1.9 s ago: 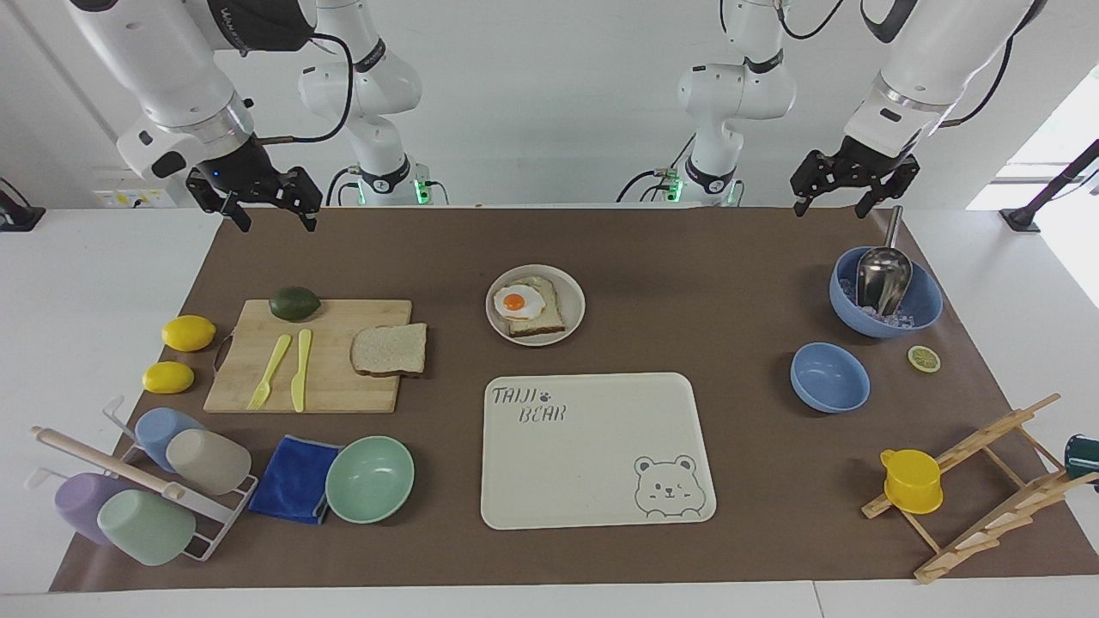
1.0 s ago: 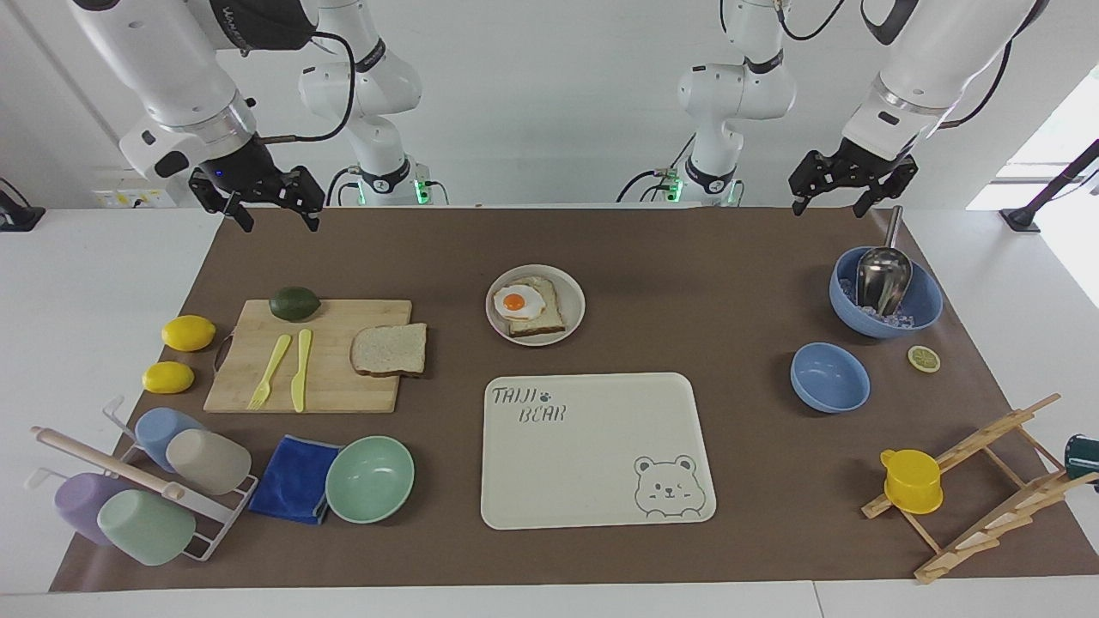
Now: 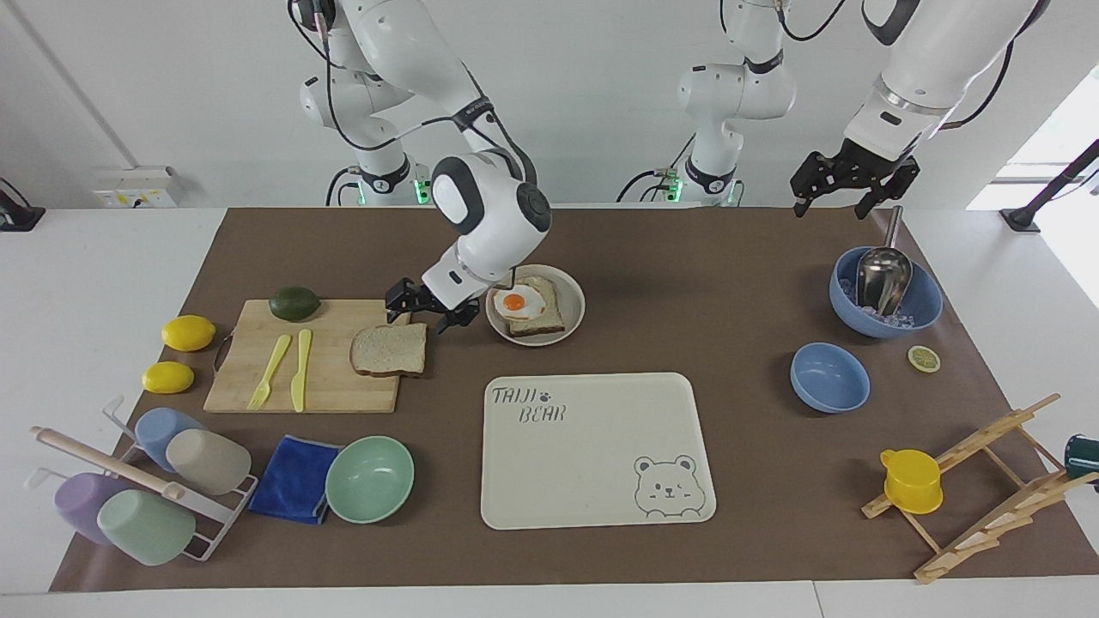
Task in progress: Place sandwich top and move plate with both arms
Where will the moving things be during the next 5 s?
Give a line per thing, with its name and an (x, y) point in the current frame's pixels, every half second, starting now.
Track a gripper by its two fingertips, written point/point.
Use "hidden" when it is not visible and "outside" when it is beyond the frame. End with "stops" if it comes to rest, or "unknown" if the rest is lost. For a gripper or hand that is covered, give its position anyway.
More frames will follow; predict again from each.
plain bread slice: (390, 350) (389, 350) (387, 350) (383, 350) (383, 345) (397, 320) (431, 282) (503, 292) (516, 298) (524, 300) (527, 299)
robot's right gripper: (392, 321)/(436, 332) (397, 343)/(440, 353) (391, 342)/(433, 352) (393, 343)/(422, 350) (403, 344)/(410, 346) (425, 304)/(429, 305) (470, 261)/(474, 262) (518, 275)/(521, 276) (535, 284)/(539, 285) (538, 283)/(554, 286) (521, 274)/(568, 280)

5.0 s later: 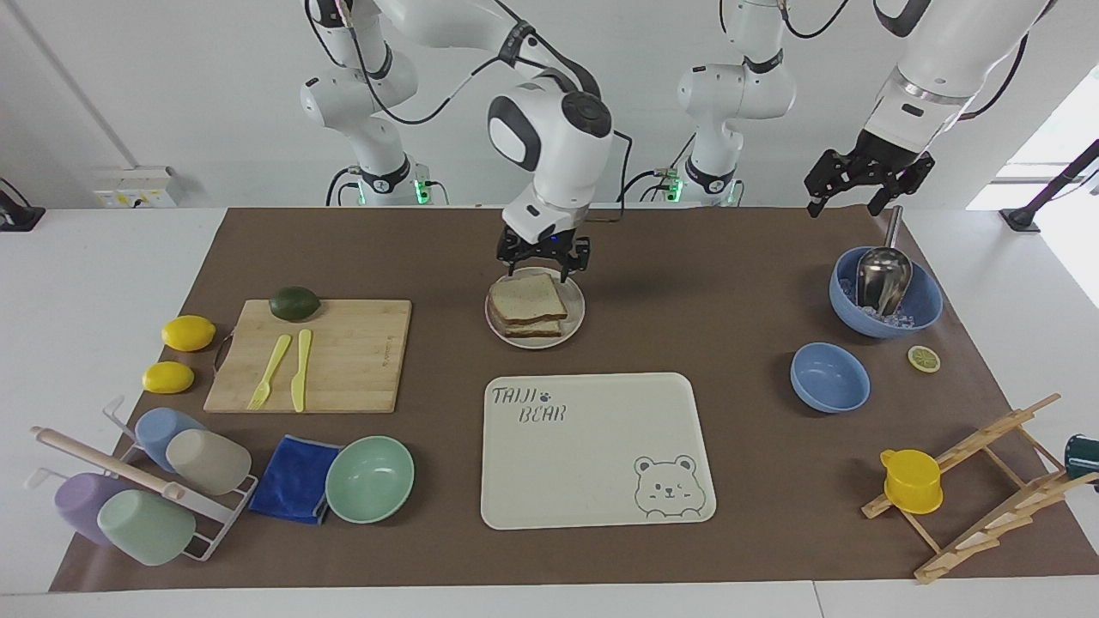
plain bread slice: (527, 299) (527, 299) (527, 299) (527, 299) (527, 299) (527, 299) (527, 299) (527, 302) (570, 326) (611, 386) (594, 438)
round white plate: (536, 306) (536, 306) (536, 306) (536, 306) (536, 306) (536, 306) (536, 306) (536, 309) (578, 332) (619, 390) (602, 444)
bread slice with fried egg: (531, 309) (531, 309) (531, 309) (531, 309) (531, 309) (531, 309) (531, 309) (531, 312) (575, 338) (616, 398) (599, 451)
robot's left gripper: (816, 212)/(872, 210) (736, 247)/(789, 246) (626, 293)/(672, 292) (584, 307)/(624, 308) (573, 305)/(605, 306) (571, 303)/(592, 304) (576, 303)/(583, 303) (580, 304)/(581, 304) (642, 303)/(643, 303) (673, 376)/(675, 375) (653, 424)/(654, 424)
robot's right gripper: (512, 273)/(560, 279) (335, 228)/(394, 235) (289, 224)/(347, 229) (252, 227)/(311, 230) (241, 228)/(299, 231) stops

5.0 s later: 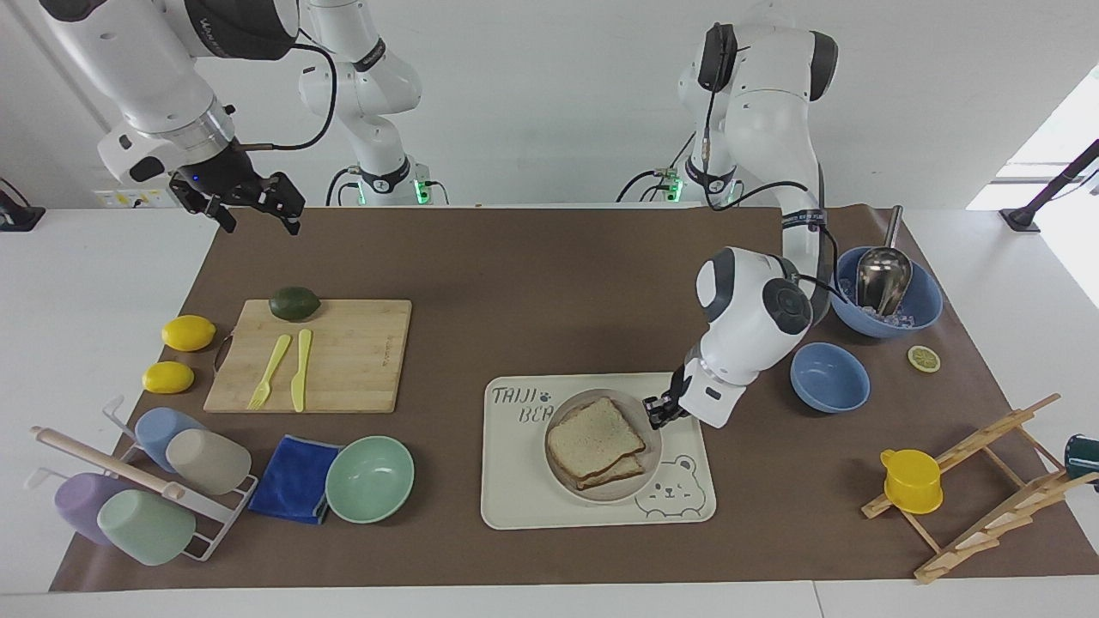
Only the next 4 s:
robot's left gripper: (655, 424)/(656, 424) (646, 425)/(650, 425) (650, 423)/(688, 418) (780, 341)/(829, 331) (824, 286)/(874, 276) (824, 232)/(880, 226) (802, 215)/(858, 214) (805, 230)/(861, 228) (810, 227)/(867, 225)

